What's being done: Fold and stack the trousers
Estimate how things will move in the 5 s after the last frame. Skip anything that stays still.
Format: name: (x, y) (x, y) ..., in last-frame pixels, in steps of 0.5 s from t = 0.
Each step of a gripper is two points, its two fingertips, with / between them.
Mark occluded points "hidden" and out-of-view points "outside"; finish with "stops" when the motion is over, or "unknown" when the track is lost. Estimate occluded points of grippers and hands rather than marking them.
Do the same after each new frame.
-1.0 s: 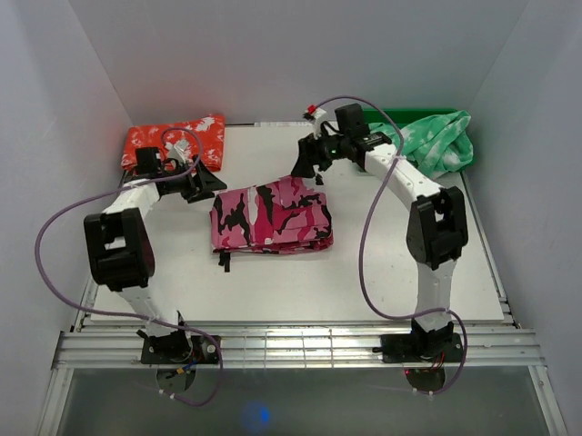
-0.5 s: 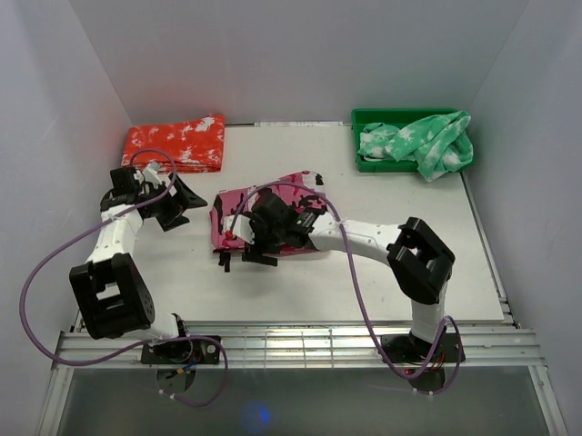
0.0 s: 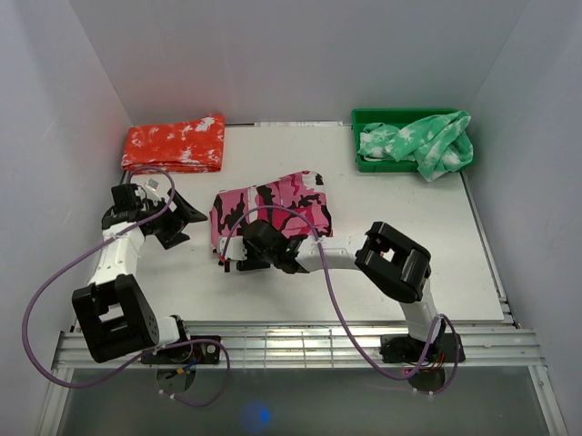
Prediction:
pink camouflage trousers: (271, 217) (270, 216) (268, 215) (269, 214) (270, 214) (271, 214) (272, 214) (273, 214) (273, 214) (271, 214) (265, 199)
robot's left gripper: (190, 236)/(206, 217) (196, 249)/(211, 229) (202, 241)/(213, 220) (210, 241)/(222, 221) (223, 243)/(231, 225) (228, 235)/(232, 222) (231, 229)/(231, 229) (231, 229)/(231, 228) (230, 232)/(230, 231) (228, 235)/(229, 234) (217, 209)/(219, 209)
robot's right gripper: (254, 254)/(255, 234) (249, 236)/(249, 233) (249, 236)/(249, 233) (249, 236)/(249, 233) (248, 229)/(249, 226) (249, 229)/(250, 226) (257, 232)/(266, 214) (325, 211)/(346, 205) (325, 225)/(341, 238) (316, 231)/(323, 237) (310, 215)/(313, 215)

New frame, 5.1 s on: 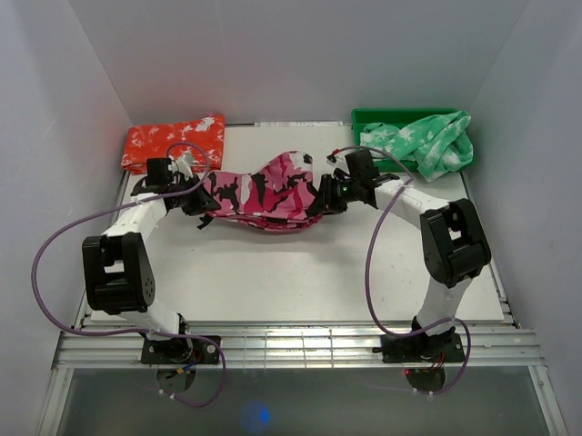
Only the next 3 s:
pink camouflage trousers: (263, 195) (232, 131) (209, 130) (188, 131) (185, 133) (183, 136) (182, 138)
robot's left gripper: (216, 207)/(217, 206) (186, 147)/(188, 146) (148, 133)/(150, 132) (144, 146)/(145, 146) (114, 156)/(137, 148) (106, 145)/(132, 136) (216, 170)/(240, 175)
robot's right gripper: (309, 212)/(312, 213) (282, 155)/(285, 154) (237, 146)/(240, 145) (228, 158)/(234, 156) (257, 143)/(277, 140) (281, 107)/(304, 97) (363, 189)/(386, 177)

